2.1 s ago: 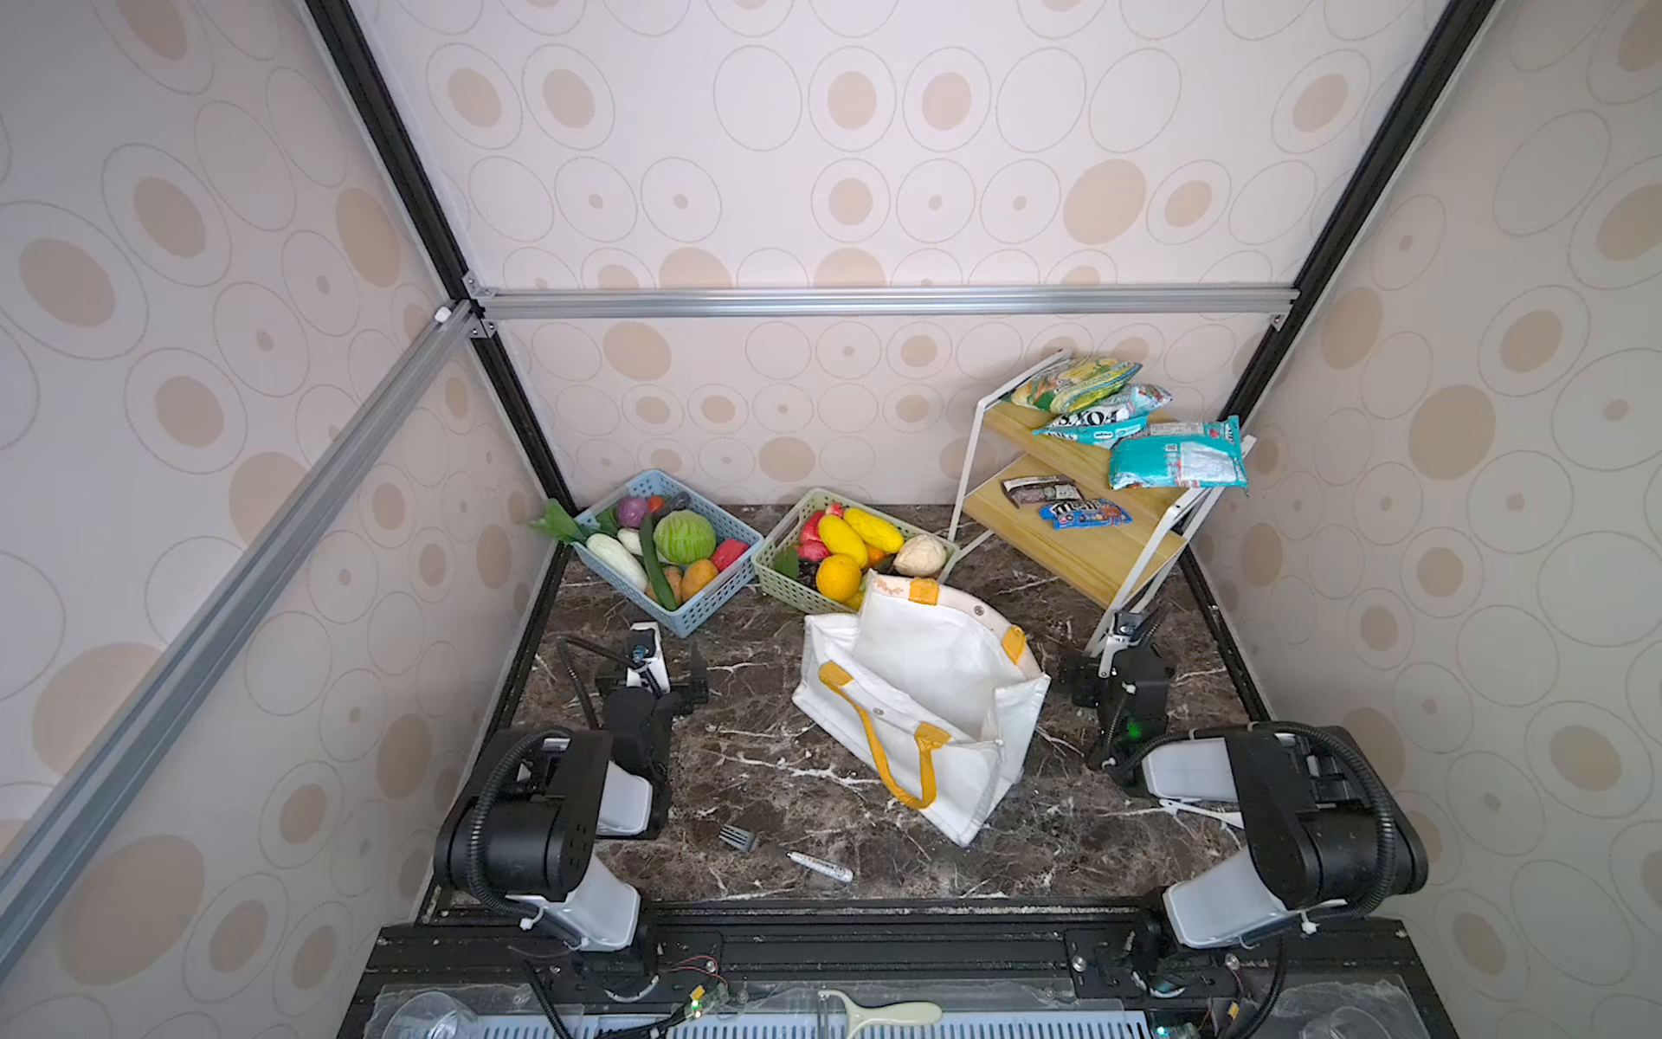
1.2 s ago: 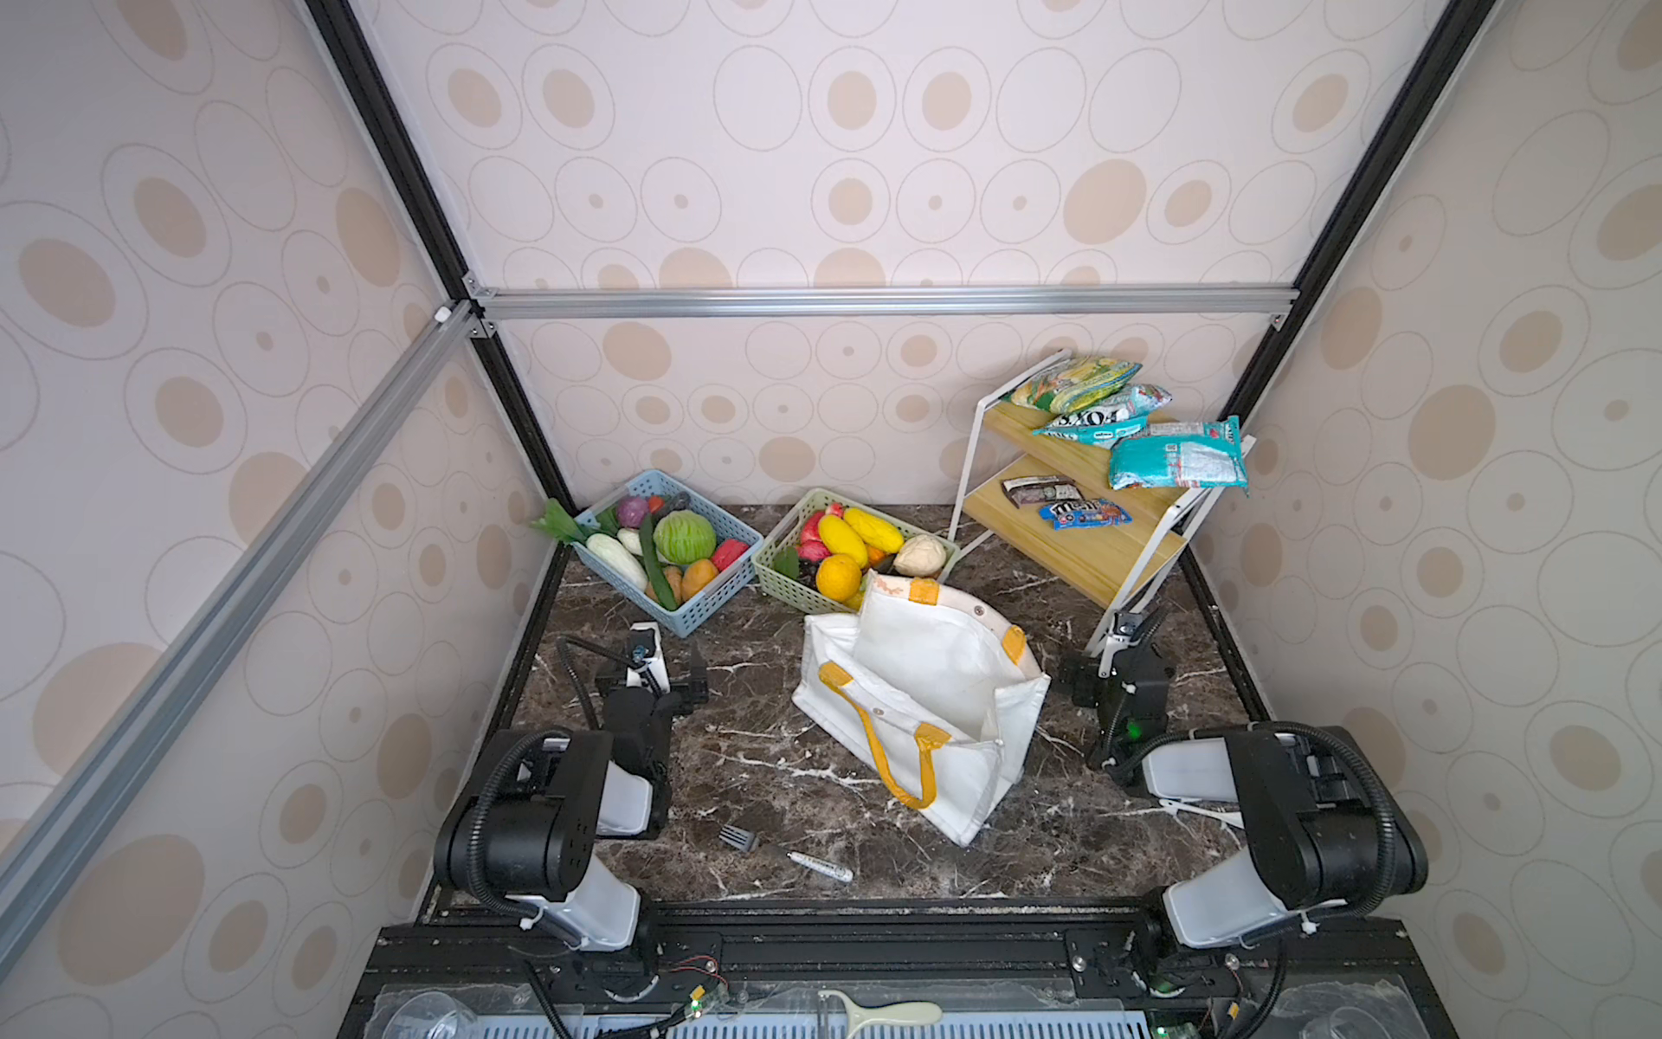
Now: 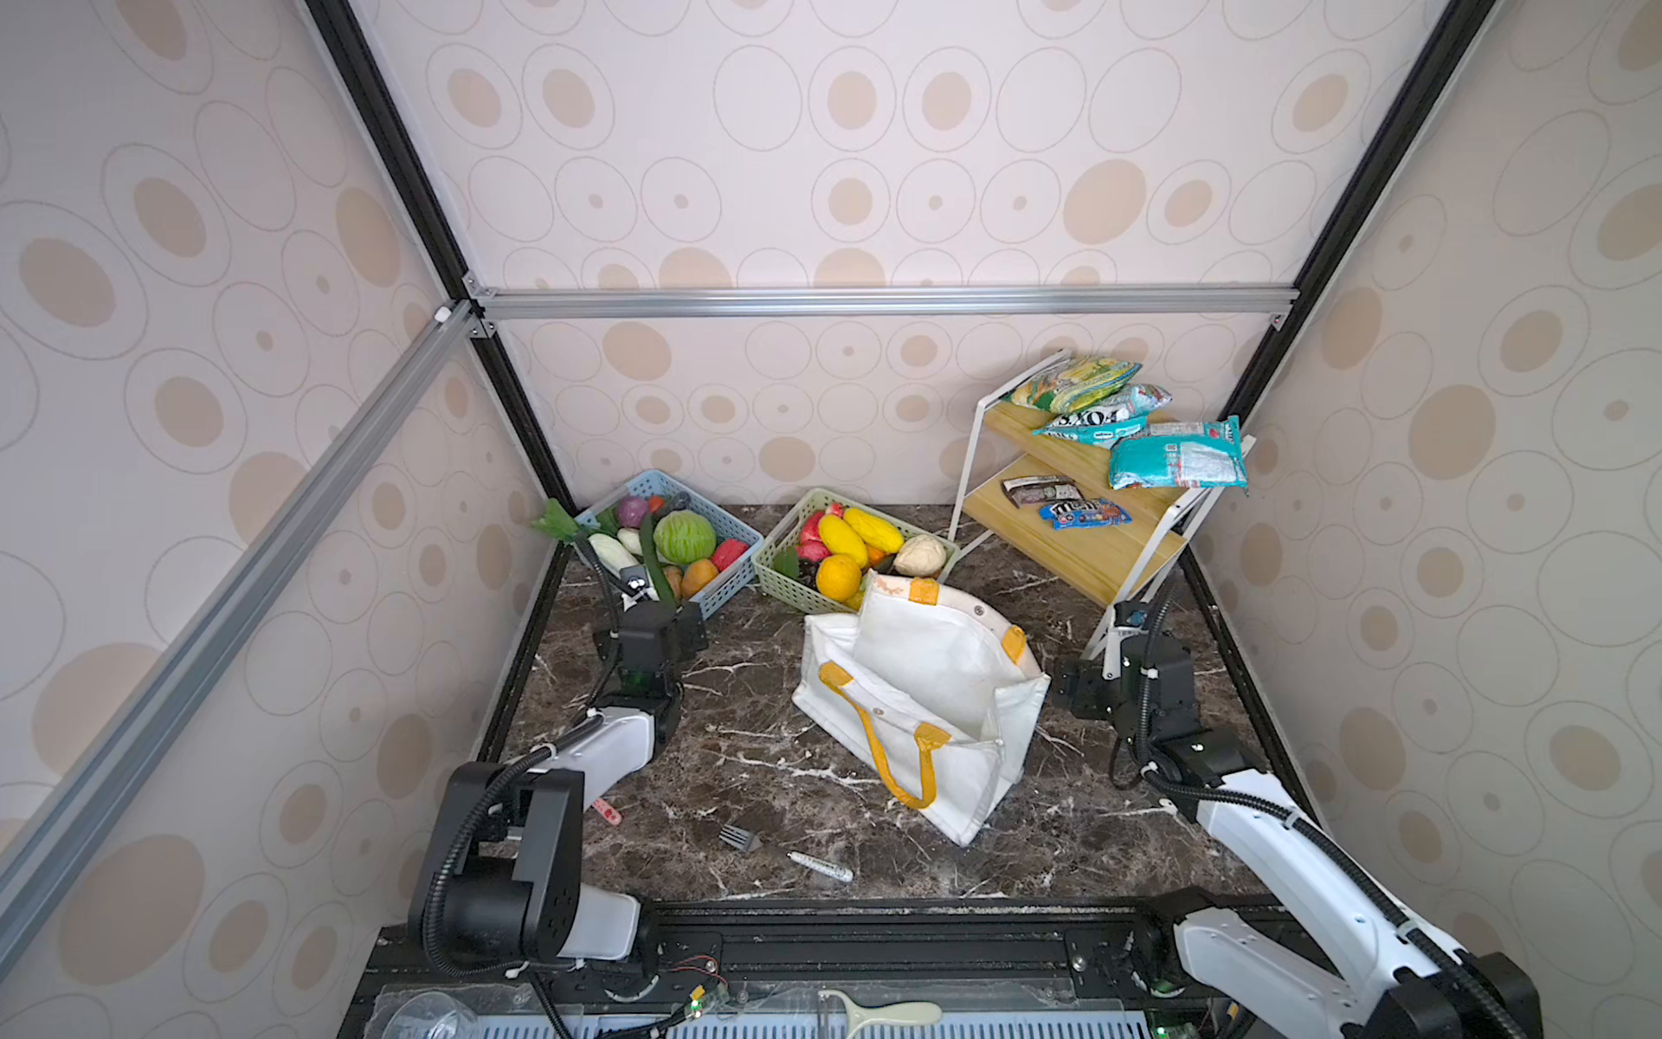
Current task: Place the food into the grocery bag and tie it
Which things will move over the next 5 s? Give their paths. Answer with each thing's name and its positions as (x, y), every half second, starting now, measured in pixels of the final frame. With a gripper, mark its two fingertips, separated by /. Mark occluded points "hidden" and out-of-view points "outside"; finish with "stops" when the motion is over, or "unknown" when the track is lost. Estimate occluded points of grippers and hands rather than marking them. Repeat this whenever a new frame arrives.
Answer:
white tote bag with yellow handles: (922, 707) (922, 707) (922, 707) (922, 707) (913, 711) (902, 717) stops
left gripper: (634, 610)/(699, 610) (708, 592)/(751, 614) (772, 613)/(799, 646) (821, 643)/(841, 675) (830, 645)/(844, 669) (828, 638)/(838, 656) (826, 632)/(832, 642) (828, 623)/(833, 645) (745, 579)/(763, 611) (722, 594)/(745, 627) (737, 616)/(759, 649)
right gripper: (1070, 668)/(1130, 657) (1025, 637)/(1056, 609) (993, 624)/(1013, 594) (977, 626)/(996, 606) (971, 638)/(985, 622) (968, 652)/(976, 639) (964, 667)/(968, 656) (980, 660)/(983, 629) (990, 593)/(995, 561) (961, 571)/(970, 542) (925, 565)/(941, 538)

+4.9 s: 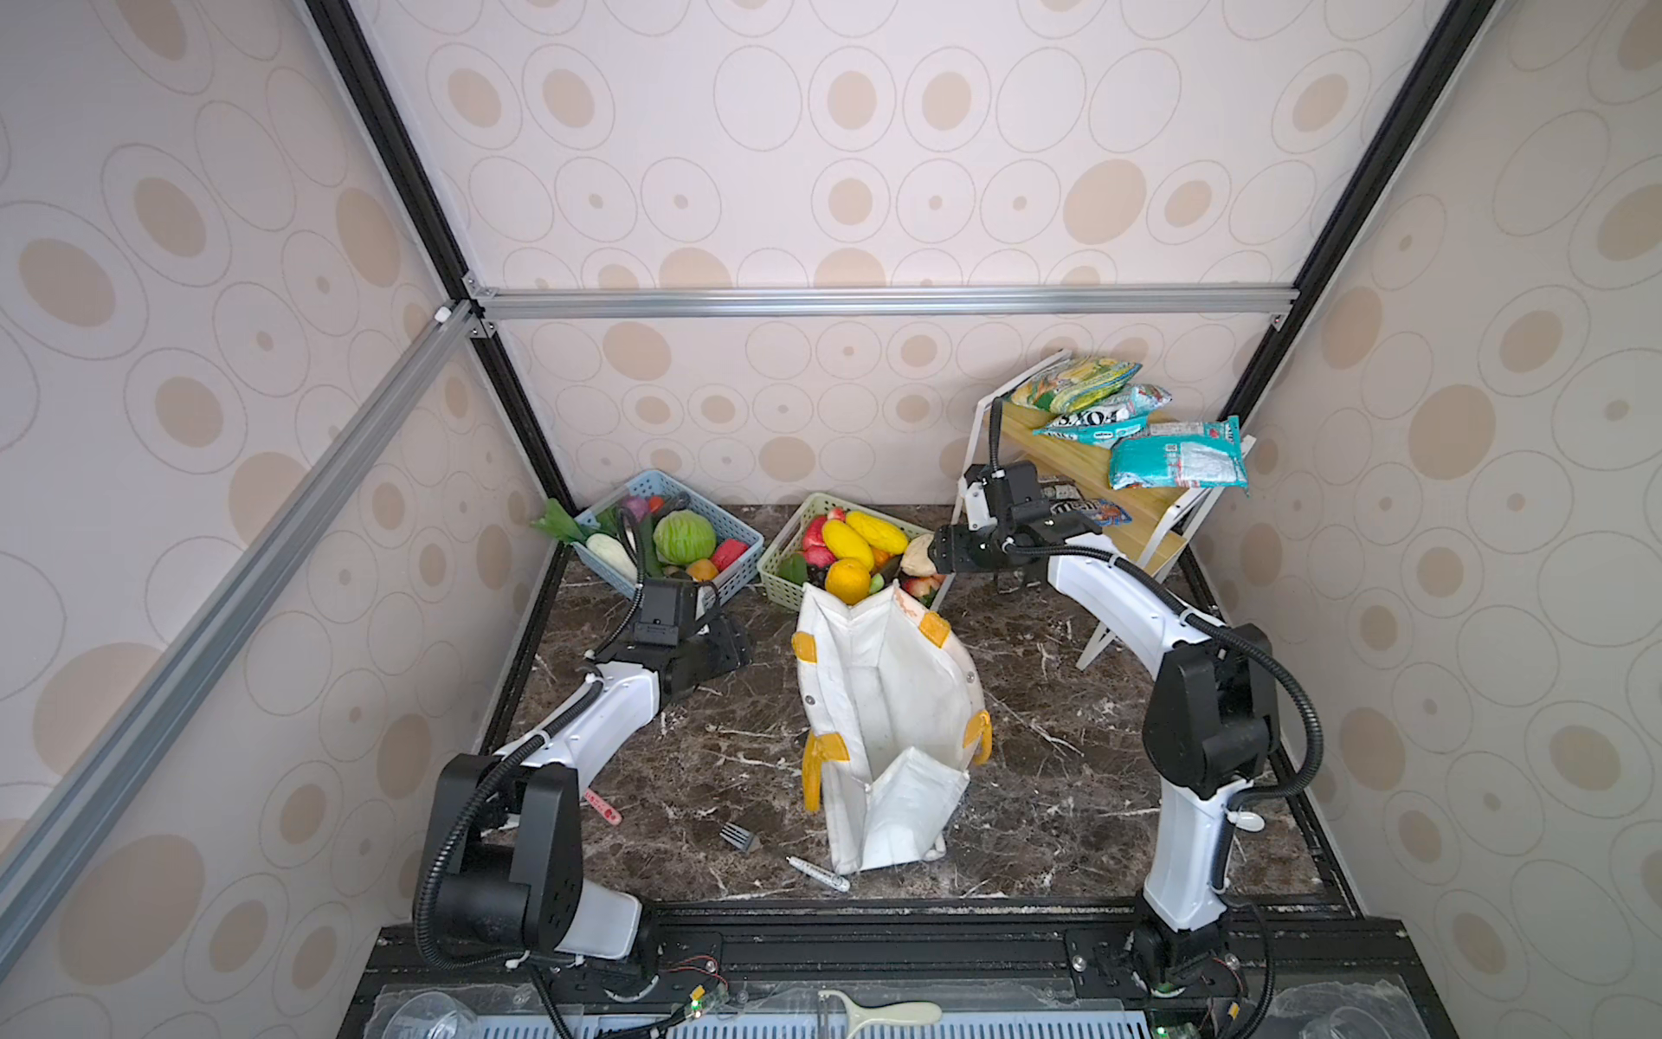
left gripper: (719, 618)/(745, 652) (808, 608)/(813, 639) (802, 639)/(808, 649) (782, 652)/(787, 660) (782, 652)/(787, 660) (782, 652)/(787, 660) (783, 650)/(788, 658) (786, 648)/(791, 656) stops
right gripper: (930, 566)/(943, 538) (906, 561)/(932, 540) (901, 566)/(938, 553) (904, 564)/(943, 553) (901, 566)/(939, 557) (899, 568)/(936, 560) (886, 594)/(921, 582) (865, 635)/(897, 618) (844, 677)/(874, 653) (844, 708)/(873, 681) (855, 730)/(884, 701)

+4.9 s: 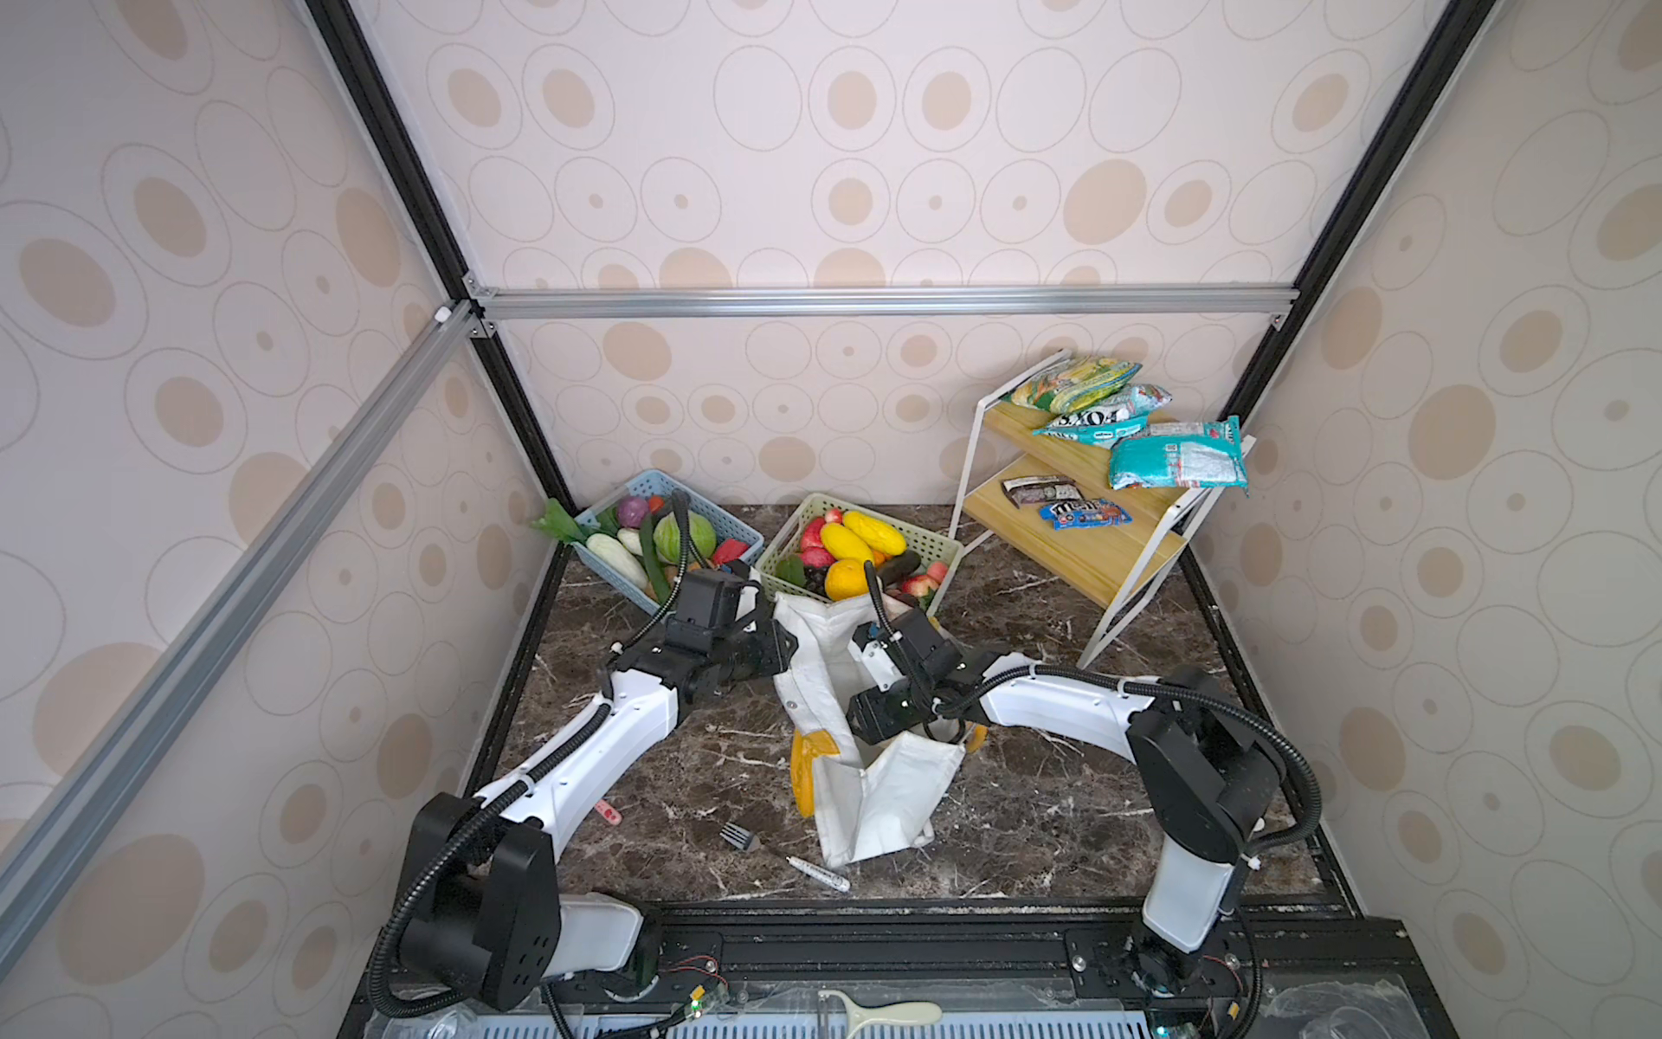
white tote bag with yellow handles: (873, 722) (878, 722) (880, 722) (890, 725) (891, 727) (905, 727) (920, 731) stops
left gripper: (792, 639)/(797, 647) (792, 634)/(797, 642) (792, 629)/(797, 636) (792, 629)/(797, 636) (792, 629)/(797, 636) (799, 631)/(805, 639) (821, 633)/(826, 641) (831, 634)/(836, 642) (828, 621)/(834, 649) (810, 584)/(821, 621) (759, 548)/(787, 588)
right gripper: (854, 727)/(883, 699) (860, 740)/(888, 712) (862, 745)/(891, 717) (857, 733)/(893, 702) (855, 718)/(884, 684) (893, 683)/(900, 649) (913, 658)/(913, 624) (948, 654)/(946, 621) (982, 660)/(979, 636) stops

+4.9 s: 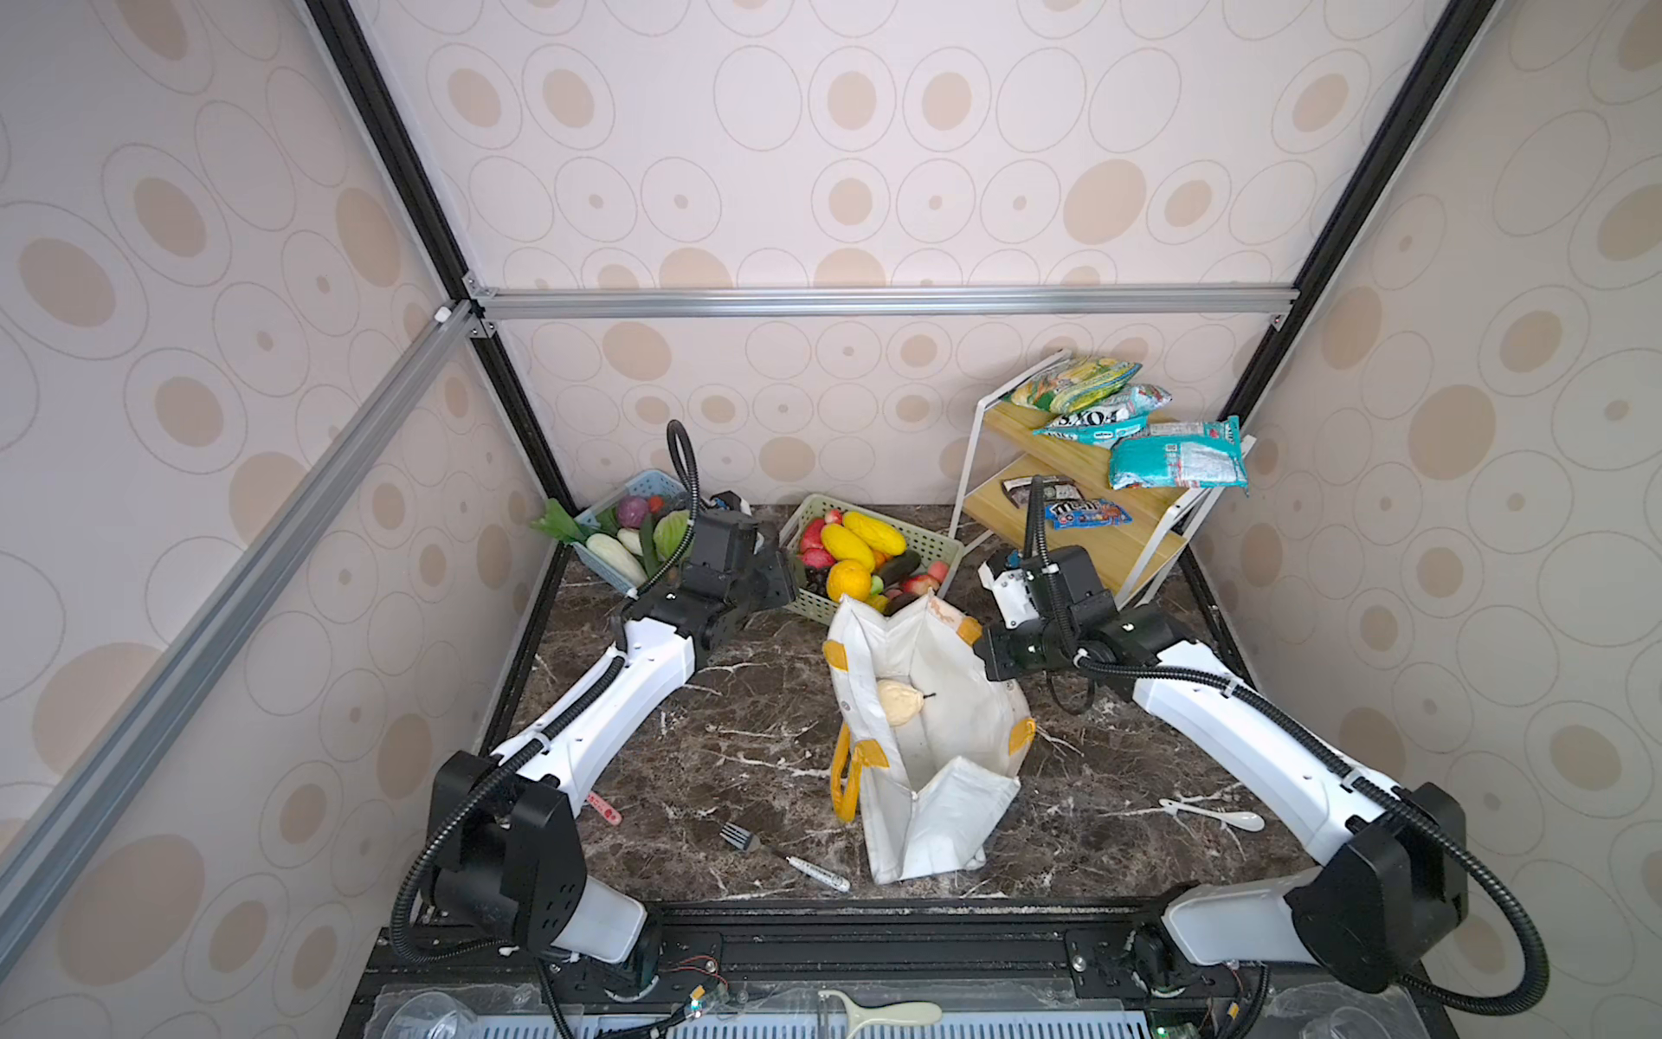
green cucumber: (654, 564) (654, 564) (654, 564) (654, 564) (655, 564) (657, 563) (658, 553) (659, 543) (682, 529) (735, 516) (810, 537)
left gripper: (766, 548)/(792, 590) (716, 550)/(752, 577) (666, 553)/(712, 565) (644, 556)/(690, 564) (639, 563)/(680, 563) (647, 560)/(670, 560) (648, 551)/(671, 551) (649, 542)/(672, 542) (672, 529)/(695, 533) (728, 517)/(747, 528) (802, 539)/(816, 553)

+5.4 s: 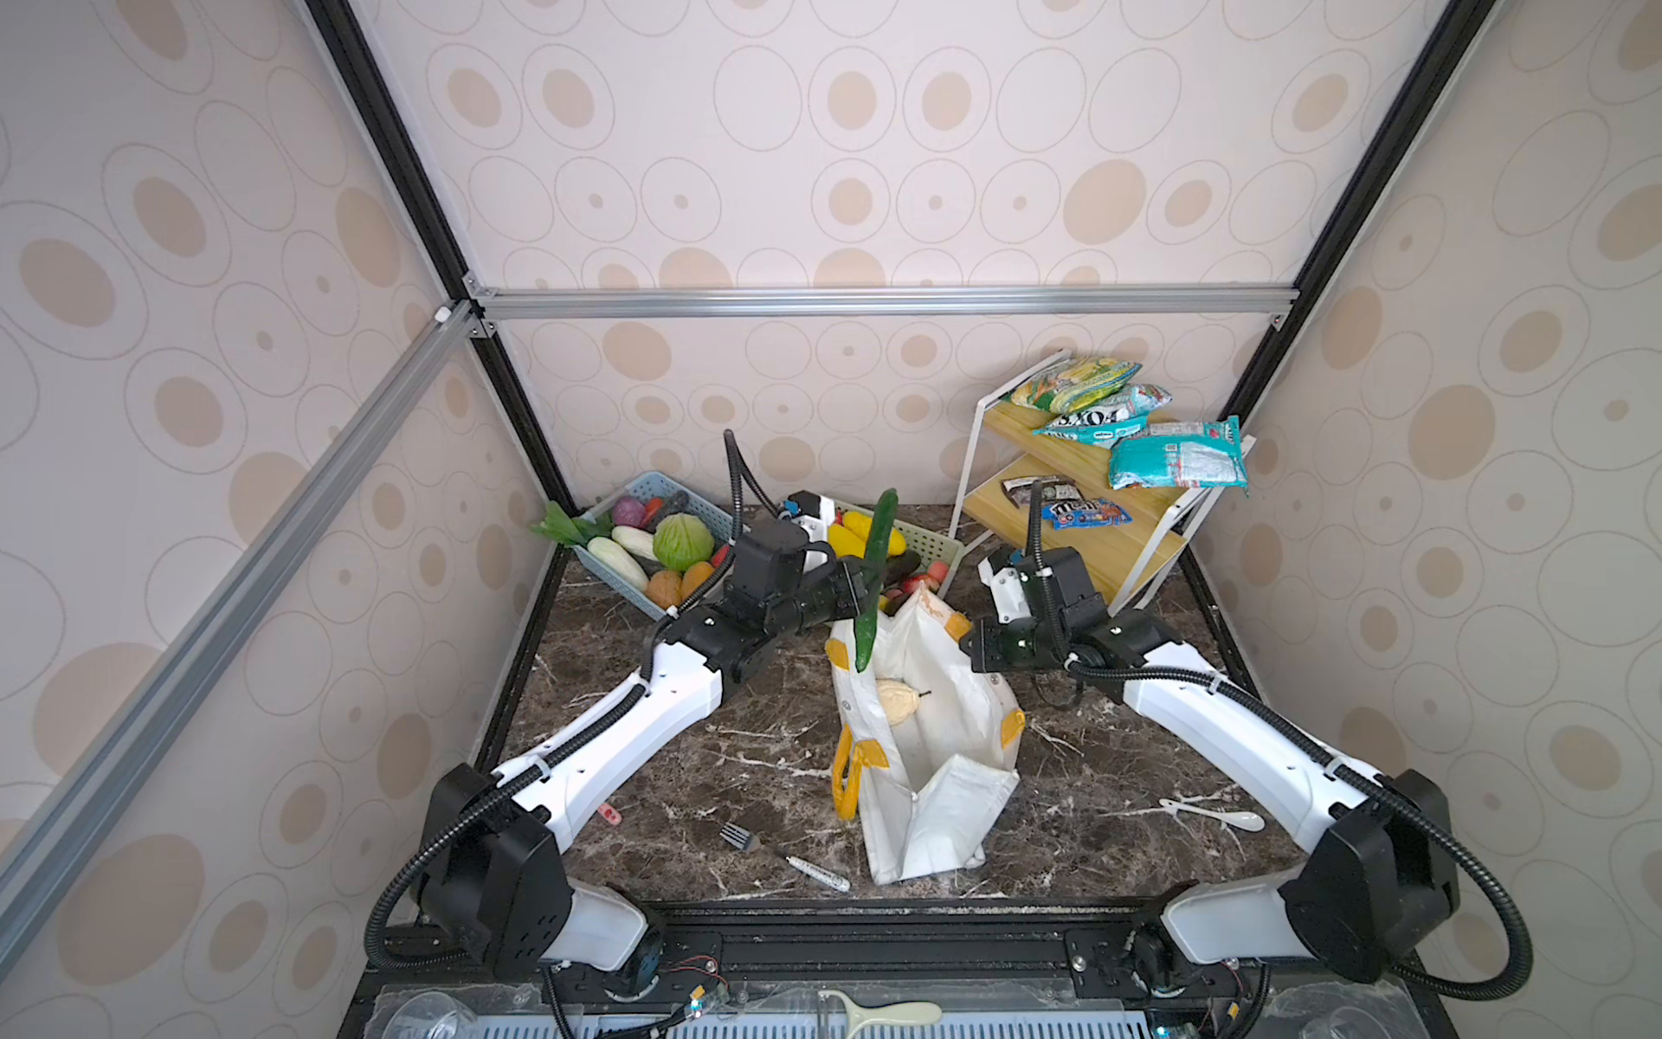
green cucumber: (873, 577) (889, 618) (905, 659) (910, 684) (902, 698) (889, 716) (884, 725) (893, 725) (925, 725) stops
left gripper: (865, 577)/(875, 595) (882, 616)/(889, 634) (899, 655)/(903, 673) (908, 677)/(909, 696) (903, 689)/(902, 709) (890, 704)/(893, 722) (881, 713)/(894, 730) (883, 707)/(902, 733) (910, 673)/(916, 720) (925, 649)/(923, 696) (917, 621)/(913, 670)

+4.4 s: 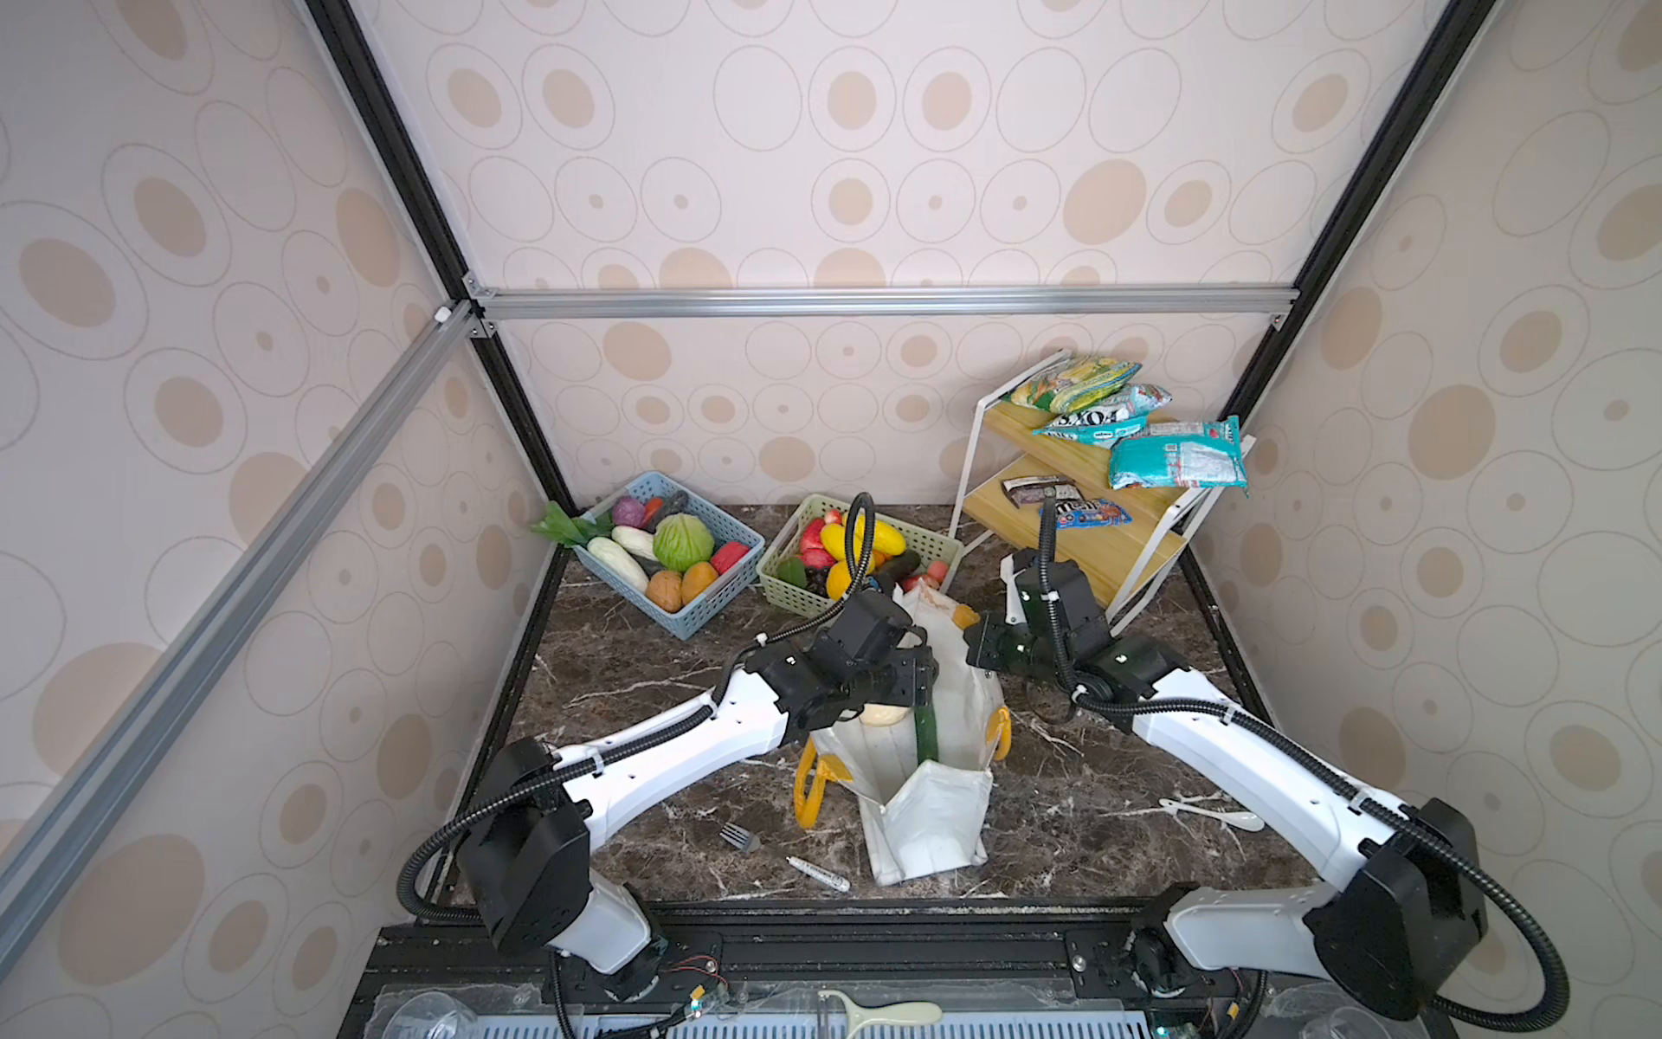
left gripper: (927, 655)/(925, 701) (919, 627)/(915, 675) (876, 599)/(877, 648) (780, 571)/(797, 620) (716, 571)/(753, 611) (679, 571)/(721, 597) (657, 560)/(701, 577) (644, 540)/(688, 553) (627, 530)/(671, 538) stops

